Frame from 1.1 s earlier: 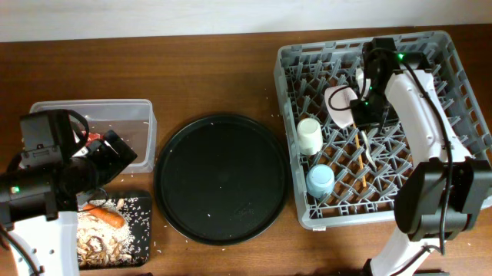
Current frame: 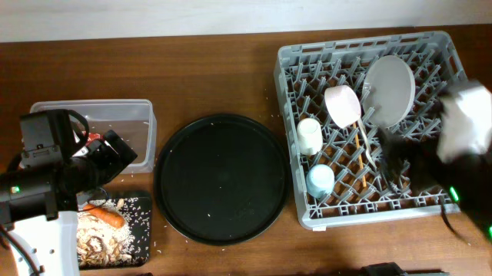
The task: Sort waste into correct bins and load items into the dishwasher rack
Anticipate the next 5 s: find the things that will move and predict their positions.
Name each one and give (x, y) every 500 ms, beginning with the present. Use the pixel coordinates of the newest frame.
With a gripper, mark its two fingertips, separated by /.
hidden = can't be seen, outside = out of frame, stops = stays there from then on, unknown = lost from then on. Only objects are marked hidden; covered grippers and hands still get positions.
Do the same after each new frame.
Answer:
robot's left gripper: (95, 181)/(128, 149) (95, 181)/(128, 149) (95, 181)/(128, 149) (95, 181)/(128, 148) (95, 181)/(128, 148) (97, 181)/(133, 151) (124, 189)/(157, 177) (133, 176)/(172, 174) (118, 177)/(160, 175) stops
robot's right gripper: (378, 133)/(436, 118) (345, 170)/(395, 152) (323, 174)/(362, 159) (336, 170)/(375, 164) stops

